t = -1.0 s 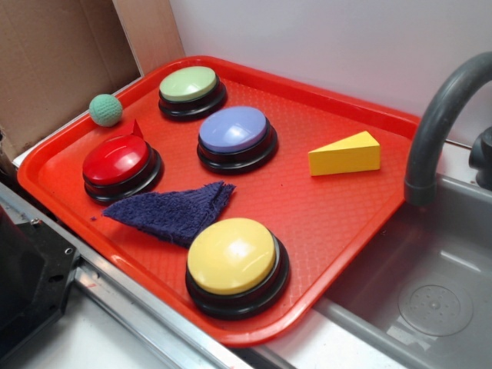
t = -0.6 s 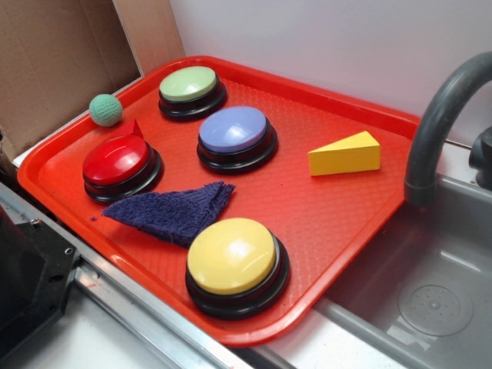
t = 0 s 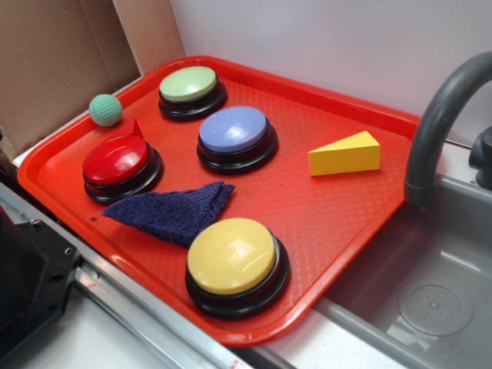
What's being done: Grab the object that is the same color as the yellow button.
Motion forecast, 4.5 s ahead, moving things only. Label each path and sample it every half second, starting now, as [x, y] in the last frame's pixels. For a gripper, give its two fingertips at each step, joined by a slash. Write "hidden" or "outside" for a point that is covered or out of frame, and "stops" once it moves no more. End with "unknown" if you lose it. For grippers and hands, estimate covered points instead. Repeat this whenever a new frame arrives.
yellow wedge block: [348, 155] [348, 155] [348, 155] [348, 155] [348, 155] [348, 155] [348, 155] [338, 139] [282, 63] [238, 2]
robot's right gripper: outside outside outside [290, 17]/[306, 47] [284, 34]/[306, 64] [344, 108]/[351, 138] [368, 156]/[371, 182] [372, 163]/[375, 186] [335, 80]/[356, 102] outside

